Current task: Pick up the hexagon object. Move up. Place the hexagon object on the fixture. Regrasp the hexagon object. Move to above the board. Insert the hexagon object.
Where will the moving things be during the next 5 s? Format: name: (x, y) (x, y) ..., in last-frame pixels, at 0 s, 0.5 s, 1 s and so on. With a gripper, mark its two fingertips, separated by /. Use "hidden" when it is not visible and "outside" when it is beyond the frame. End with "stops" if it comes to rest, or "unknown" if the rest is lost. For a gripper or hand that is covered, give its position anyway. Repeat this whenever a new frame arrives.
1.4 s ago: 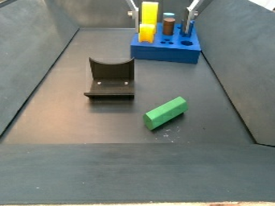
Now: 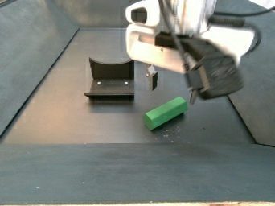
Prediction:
green hexagonal prism: (166, 113) (166, 113) (166, 113) (164, 112) (167, 111) (168, 106) (169, 94) (172, 75) (176, 53) (166, 37) (149, 29)
gripper: (155, 89)/(189, 101) (156, 94)/(184, 111) (158, 100)/(182, 119) (165, 107)/(176, 116) (167, 106)/(178, 115) (166, 104)/(177, 113) (169, 91)/(181, 100) (171, 74)/(184, 83) (175, 54)/(190, 62) (168, 35)/(184, 42) (144, 29)/(160, 34)

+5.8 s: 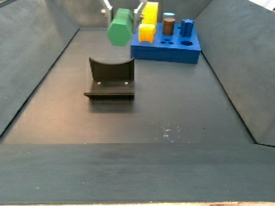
green hexagonal prism: (121, 27) (112, 22) (110, 22) (111, 39) (112, 56) (112, 68) (110, 73) stops
gripper: (112, 28)/(129, 30) (101, 21)/(118, 23) (102, 19)/(119, 20) (102, 22)/(119, 22) (104, 49)/(119, 48) (104, 67)/(117, 67) (96, 67)/(126, 67) (91, 49)/(124, 49) (88, 25)/(123, 25) (91, 5)/(126, 3) (90, 8)/(126, 4)

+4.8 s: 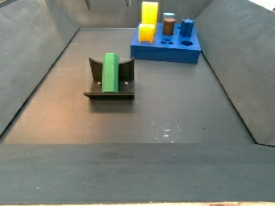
green hexagonal prism: (110, 73) (110, 73) (110, 73) (110, 73) (110, 73) (110, 73) (110, 73) (110, 73) (110, 73) (113, 72) (125, 56)
gripper: (90, 7)/(126, 4) (90, 9)/(126, 5) (90, 9)/(127, 5) (90, 7)/(128, 5) (90, 5)/(128, 3) (92, 18)/(130, 14) (97, 45)/(131, 41) (99, 65)/(130, 61) (98, 70)/(129, 67) (109, 68)/(123, 67) (119, 54)/(134, 51)

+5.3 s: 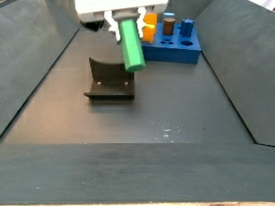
green hexagonal prism: (131, 46) (137, 26) (142, 9) (146, 0) hidden hidden (171, 1) (177, 9) (185, 19) (190, 25) (191, 28)
gripper: (124, 41)/(140, 39) (129, 14)/(147, 13) outside outside outside outside outside (174, 3)/(186, 4) (183, 14)/(194, 16) (183, 19)/(194, 21) (186, 22)/(197, 24)

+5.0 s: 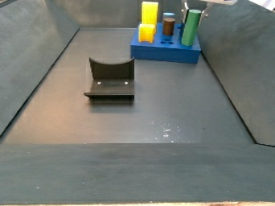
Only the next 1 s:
green hexagonal prism: (191, 28) (190, 32) (189, 34)
gripper: (186, 22)/(197, 24) (185, 28)/(196, 31) (181, 31)/(191, 33)

